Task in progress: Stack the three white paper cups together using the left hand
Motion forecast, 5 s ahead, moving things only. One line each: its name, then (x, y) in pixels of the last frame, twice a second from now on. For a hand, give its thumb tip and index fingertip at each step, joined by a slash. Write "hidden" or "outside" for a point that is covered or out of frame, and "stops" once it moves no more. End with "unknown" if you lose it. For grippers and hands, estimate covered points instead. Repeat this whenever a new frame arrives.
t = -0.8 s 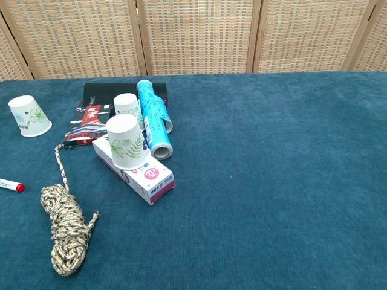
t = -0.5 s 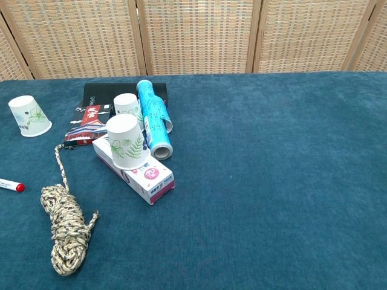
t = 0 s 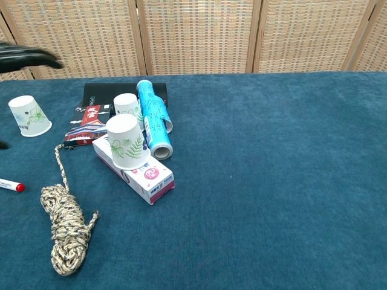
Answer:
white paper cup with fern print: (128, 143) (128, 143) (130, 140) (120, 83) (118, 76) (121, 95) (124, 106) stops
white paper cup with flower print: (30, 116) (30, 116) (30, 116) (30, 116) (30, 116) (30, 116) (30, 116) (30, 116) (30, 116) (30, 118) (31, 105)
silver and black robot hand: (7, 146)/(62, 66) (82, 145)/(130, 80) (116, 144)/(138, 109) (113, 86)/(122, 57) (111, 78)/(117, 51) (112, 86)/(125, 45) (72, 88)/(89, 38) (13, 95)/(27, 54) (11, 112)/(22, 83) (26, 118)/(31, 98) (28, 105)/(31, 85)

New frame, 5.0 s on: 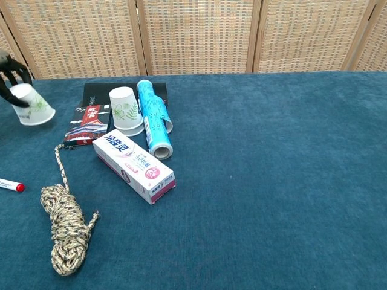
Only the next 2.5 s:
white paper cup with flower print: (31, 105) (84, 72) (112, 60) (114, 70) (119, 88) (124, 104)
silver and black robot hand: (28, 105)/(31, 85) (76, 73)/(83, 51) (106, 59)/(111, 35) (109, 68)/(111, 45) (112, 83)/(119, 61) (102, 80)/(114, 36)

